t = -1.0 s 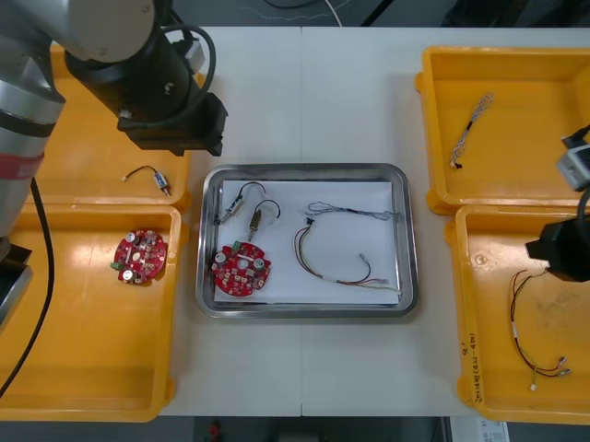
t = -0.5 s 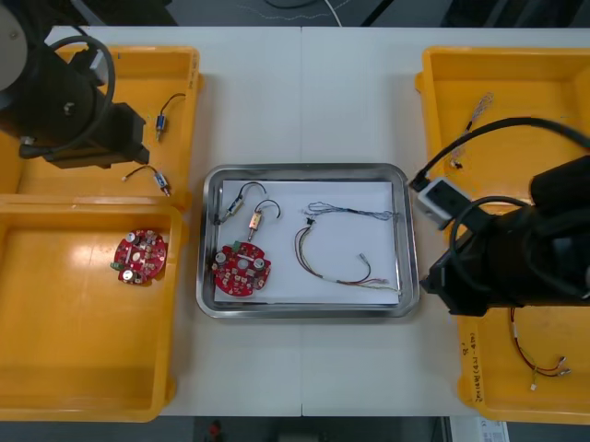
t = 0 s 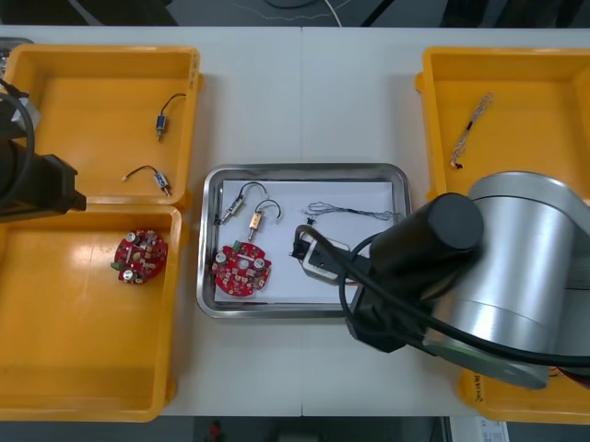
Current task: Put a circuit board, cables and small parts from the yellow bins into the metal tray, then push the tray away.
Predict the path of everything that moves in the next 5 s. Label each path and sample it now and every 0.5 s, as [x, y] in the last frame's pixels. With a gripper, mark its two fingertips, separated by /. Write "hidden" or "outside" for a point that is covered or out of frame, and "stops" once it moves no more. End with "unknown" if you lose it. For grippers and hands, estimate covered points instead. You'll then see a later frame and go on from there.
metal tray: [307, 240] [307, 240] [307, 240] [307, 240] [307, 240] [308, 229] [308, 202] [307, 170] [308, 135] [308, 109] [310, 88]
robot's left gripper: [80, 207]/[45, 213] [50, 231]/[13, 238] [51, 238]/[14, 244] stops
robot's right gripper: [357, 316]/[370, 283] [304, 323]/[311, 290] [300, 333]/[302, 300] [309, 325]/[310, 294] [307, 321]/[308, 290] [308, 307]/[309, 298] [309, 274]/[310, 266] [311, 231]/[311, 224] [308, 192]/[308, 186] [308, 163]/[308, 157] [309, 146]/[309, 140]

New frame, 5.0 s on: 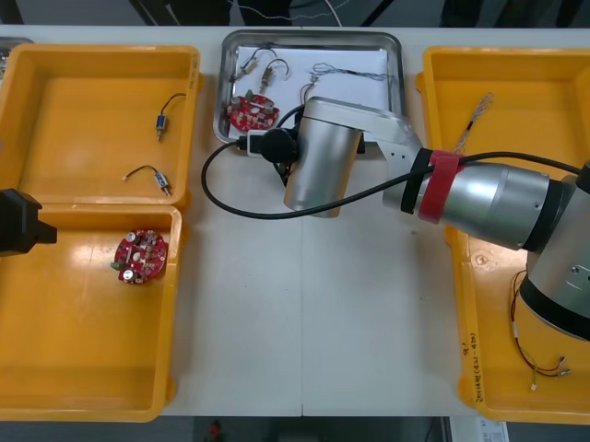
robot's right gripper: [309, 146]/[309, 140] [307, 152]/[308, 124] [292, 185]/[300, 155] [334, 209]/[350, 176] [390, 196]/[420, 175] [508, 219]/[544, 210] [572, 254]/outside [576, 249]/outside [578, 245]/outside stops

